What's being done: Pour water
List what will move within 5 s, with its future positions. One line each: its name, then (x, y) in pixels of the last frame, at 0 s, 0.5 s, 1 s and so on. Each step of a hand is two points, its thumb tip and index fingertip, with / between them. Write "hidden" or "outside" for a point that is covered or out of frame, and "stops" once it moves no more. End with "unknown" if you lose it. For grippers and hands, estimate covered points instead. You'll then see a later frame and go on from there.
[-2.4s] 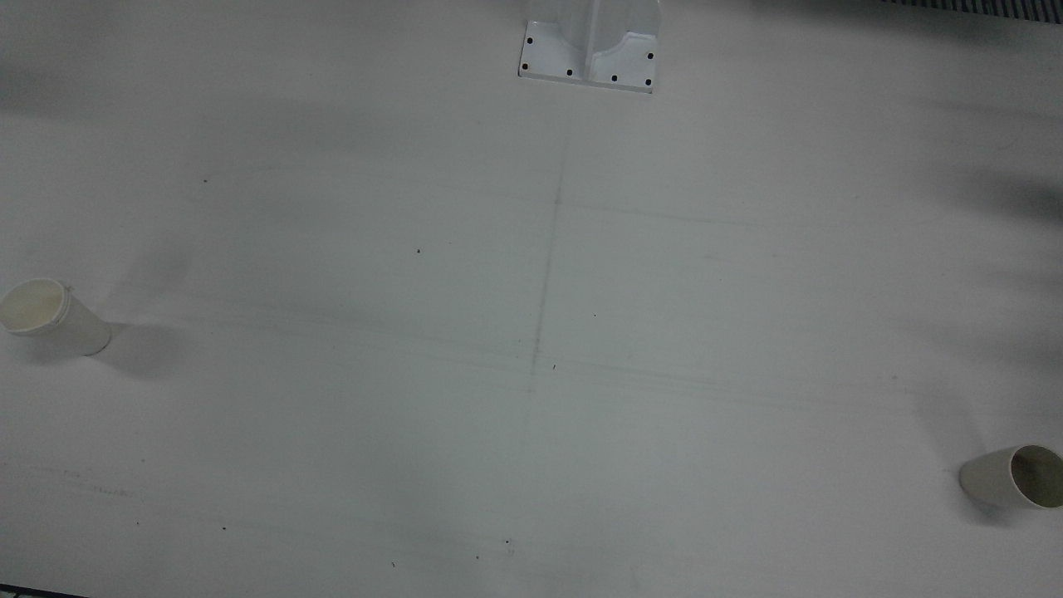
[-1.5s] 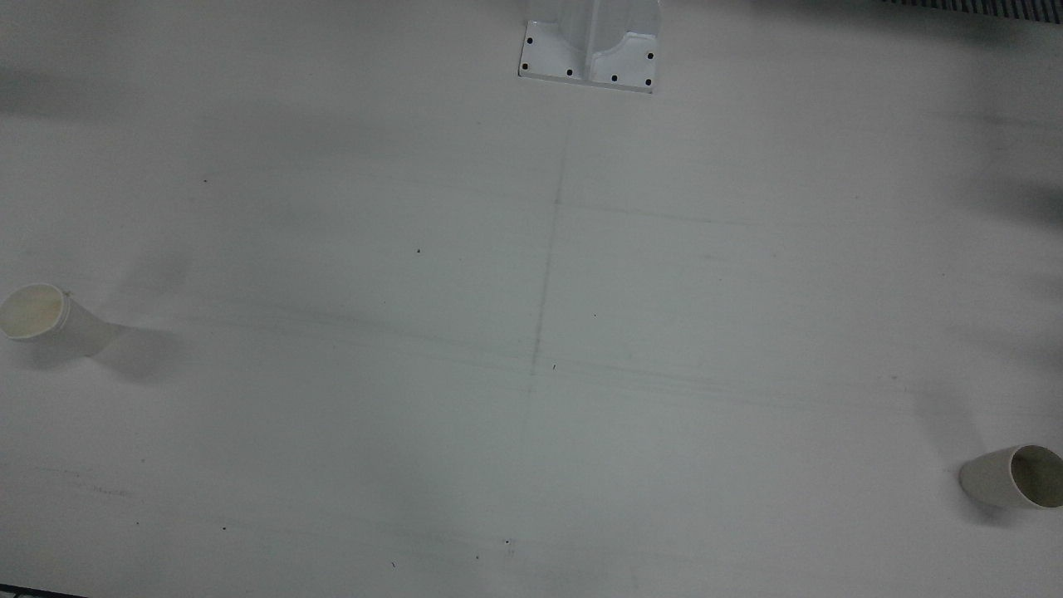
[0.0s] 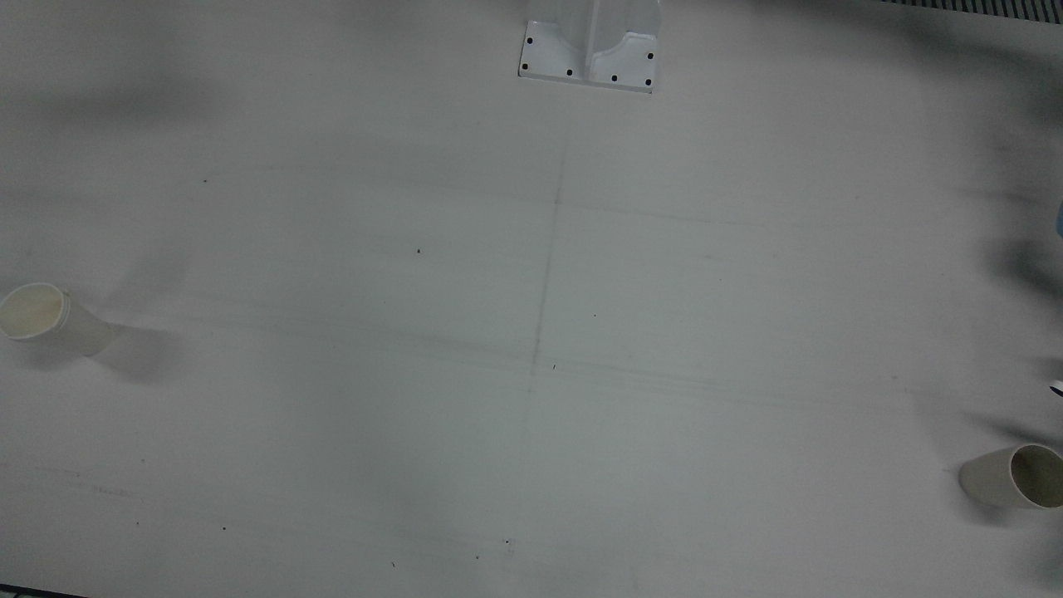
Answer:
grey-beige paper cup: (1015, 477) (1015, 477) (1012, 476) (1006, 474) (1000, 471) (999, 469) (994, 462) (982, 448) (969, 434) (959, 433) (950, 435)
left robot hand: outside outside outside outside outside outside outside outside (10, 199)/(0, 307) (34, 221)/(0, 328) (63, 247)/(0, 353)
right robot hand: (1051, 385)/(1061, 553) (1013, 399)/(1057, 568) (985, 408)/(1040, 565) (973, 410)/(1009, 538) (963, 414)/(981, 513) (963, 425)/(980, 501) (958, 428)/(974, 490) (942, 411)/(959, 478) (926, 394)/(944, 466) (915, 391)/(934, 465) (904, 392)/(924, 466)

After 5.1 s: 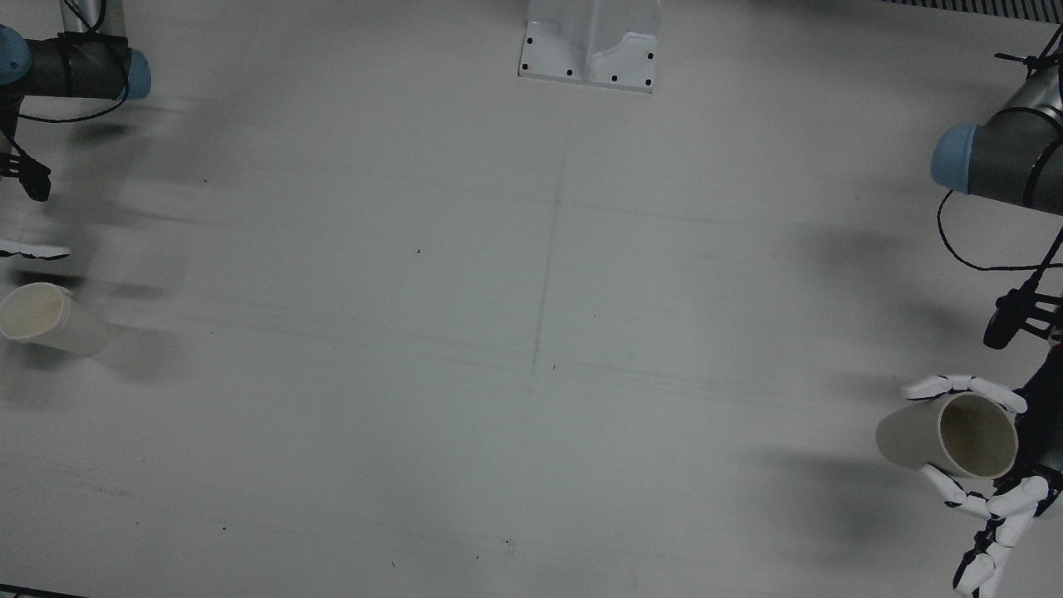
white paper cup: (56, 321) (57, 321) (58, 322) (54, 322) (51, 322) hidden hidden (246, 238) (212, 205) (143, 141) (75, 76)
grey-beige paper cup: (948, 435) (948, 435) (948, 435) (945, 436) (880, 415) (707, 353) (568, 307) (458, 274) (422, 279) (458, 322) (495, 365)
left robot hand: (70, 252)/(0, 359) (98, 276)/(17, 377) (127, 300)/(34, 395) (118, 314)/(51, 373) (111, 322)/(61, 359) outside outside (249, 198)/(231, 291) (226, 184)/(199, 259) (180, 158)/(136, 197) (135, 131)/(73, 135)
right robot hand: (902, 392)/(922, 467) (903, 393)/(923, 467) (904, 394)/(923, 467) (900, 394)/(920, 468) (837, 372)/(851, 444) (671, 311)/(670, 376) (547, 267)/(528, 329) (456, 235)/(419, 298) (422, 240)/(382, 304) (445, 282)/(419, 348) (468, 324)/(455, 392)

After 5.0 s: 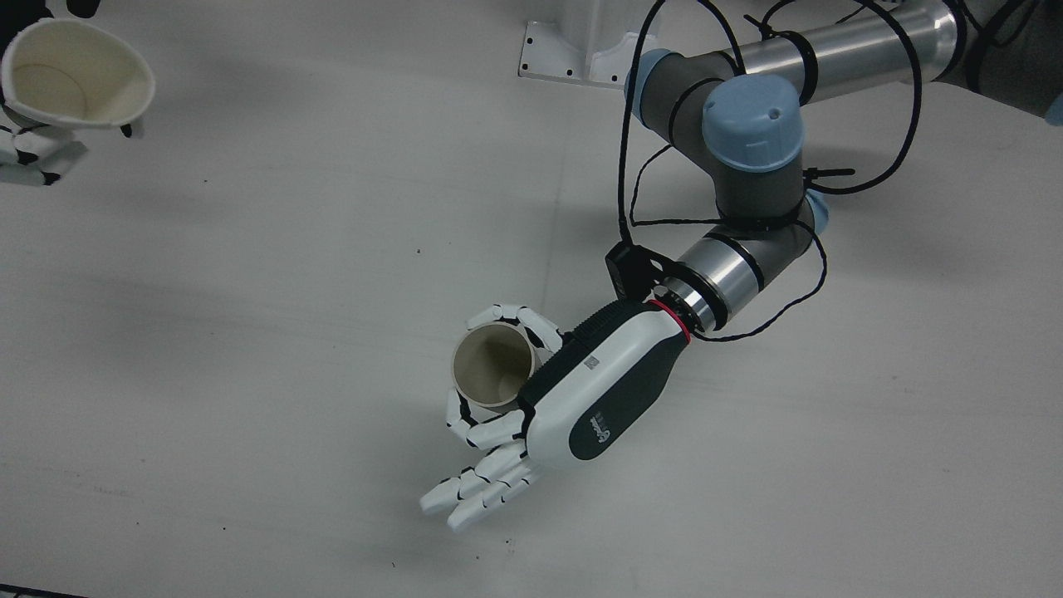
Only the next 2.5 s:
grey-beige paper cup: (495, 365) (704, 411) (913, 456) (1022, 475) (1030, 467) (1036, 462)
right robot hand: (468, 324)/(455, 392) (674, 374)/(676, 440) (879, 424)/(898, 488) (986, 446)/(1011, 507) (996, 441)/(1017, 498) (1003, 437)/(1021, 492)

